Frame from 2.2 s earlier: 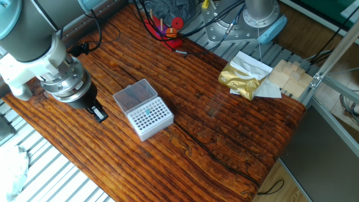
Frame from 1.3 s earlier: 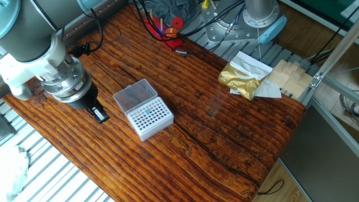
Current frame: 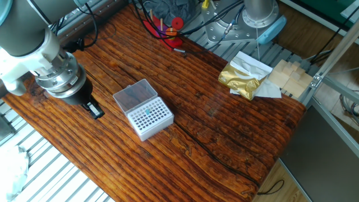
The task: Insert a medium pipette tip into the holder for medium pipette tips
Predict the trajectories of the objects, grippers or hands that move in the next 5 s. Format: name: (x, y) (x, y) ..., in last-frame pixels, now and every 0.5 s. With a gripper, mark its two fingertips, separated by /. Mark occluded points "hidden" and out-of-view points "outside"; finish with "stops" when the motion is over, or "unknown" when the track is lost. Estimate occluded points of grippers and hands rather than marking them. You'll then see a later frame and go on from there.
gripper: (101, 115)/(101, 115) (94, 122)/(93, 122) (90, 117)/(89, 117) (89, 113)/(89, 113) (99, 118)/(98, 118) (104, 122)/(104, 121) (108, 119)/(108, 119) (108, 112)/(108, 112) stops

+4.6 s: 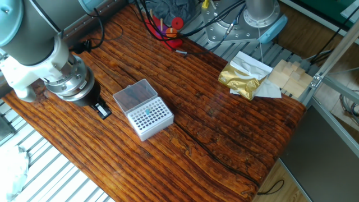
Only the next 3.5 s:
gripper: (109, 112)/(109, 112) (111, 113)/(111, 113) (112, 114)/(112, 114) (113, 114)/(113, 114) (112, 116)/(112, 116) (98, 118)/(98, 118) (92, 117)/(92, 117) (95, 116)/(95, 116)

